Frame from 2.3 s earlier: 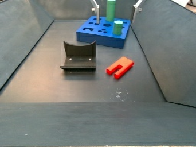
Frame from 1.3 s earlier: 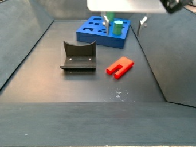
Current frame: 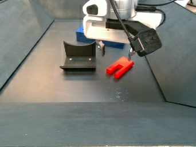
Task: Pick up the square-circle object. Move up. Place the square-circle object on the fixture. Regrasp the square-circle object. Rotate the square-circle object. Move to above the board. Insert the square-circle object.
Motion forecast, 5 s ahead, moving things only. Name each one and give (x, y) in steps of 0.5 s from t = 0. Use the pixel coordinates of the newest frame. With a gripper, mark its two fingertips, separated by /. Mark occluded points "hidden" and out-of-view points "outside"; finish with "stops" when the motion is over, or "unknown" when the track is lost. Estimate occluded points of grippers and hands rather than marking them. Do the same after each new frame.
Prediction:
red two-pronged square-circle object: (121, 67) (121, 67) (121, 67) (121, 67) (121, 67) (122, 70) (120, 69) (119, 68) (120, 61) (120, 52) (121, 44)
gripper: (105, 55)/(128, 59) (110, 57)/(132, 61) (113, 60)/(134, 64) (117, 61)/(137, 65) (117, 62)/(137, 67) (123, 63)/(132, 65) (122, 62)/(131, 65) (120, 60)/(129, 62) (121, 55)/(130, 57) (122, 47)/(132, 50) (123, 39)/(133, 41)

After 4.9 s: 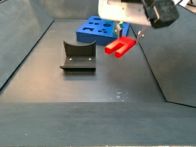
red two-pronged square-circle object: (121, 46) (123, 35) (125, 21) (114, 17) (103, 12) (92, 10) (81, 19) (75, 25) (76, 32) (77, 43) (78, 52)
gripper: (122, 41)/(133, 43) (124, 30)/(136, 32) (126, 18)/(138, 19) (111, 10)/(122, 12) (98, 6)/(109, 8) (91, 6)/(101, 7) (79, 14)/(90, 15) (72, 14)/(84, 14) (74, 20)/(85, 20) (74, 40)/(84, 39) (74, 40)/(84, 40)

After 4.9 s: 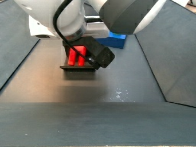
gripper: (74, 40)/(84, 40) (68, 41)/(90, 41) (64, 26)/(88, 26) (62, 10)/(88, 11) (65, 4)/(90, 3) (65, 6)/(90, 4) (65, 7)/(91, 4) (65, 6)/(92, 4) (66, 5)/(94, 3) (69, 5)/(96, 2) (68, 4)/(96, 2)

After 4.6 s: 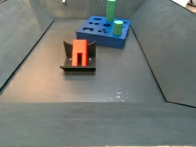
red two-pronged square-circle object: (80, 53) (80, 53) (80, 53) (80, 53) (80, 53) (80, 53) (80, 53) (80, 53) (80, 53) (80, 53) (85, 47)
gripper: (68, 5)/(96, 2) (68, 4)/(95, 2) (67, 4)/(95, 2) (67, 4)/(95, 2) (67, 4)/(95, 2) (67, 4)/(95, 2) (67, 10)/(94, 8) (69, 29)/(94, 27) (70, 42)/(93, 41) (70, 51)/(92, 49) (80, 46)/(91, 45)

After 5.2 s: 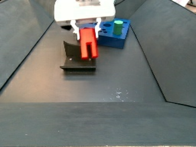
red two-pronged square-circle object: (89, 43) (97, 30) (106, 15) (117, 5) (122, 2) (123, 4) (122, 6) (126, 5) (128, 6) stops
gripper: (84, 41)/(94, 40) (91, 28)/(103, 27) (100, 11)/(112, 11) outside outside outside outside outside/(131, 0) outside/(131, 0) outside/(130, 0) outside/(128, 0)

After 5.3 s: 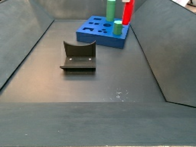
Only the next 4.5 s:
red two-pronged square-circle object: (129, 7) (129, 7) (129, 7) (128, 7) (128, 9) (126, 21) (124, 33) (123, 41) (121, 48) (121, 49)
gripper: outside/(126, 0) outside/(124, 0) outside outside (134, 1)/(121, 0) (130, 19)/(119, 19) (128, 32)/(118, 32) (127, 40)/(117, 40) (130, 46)/(112, 45) (134, 36)/(110, 36)

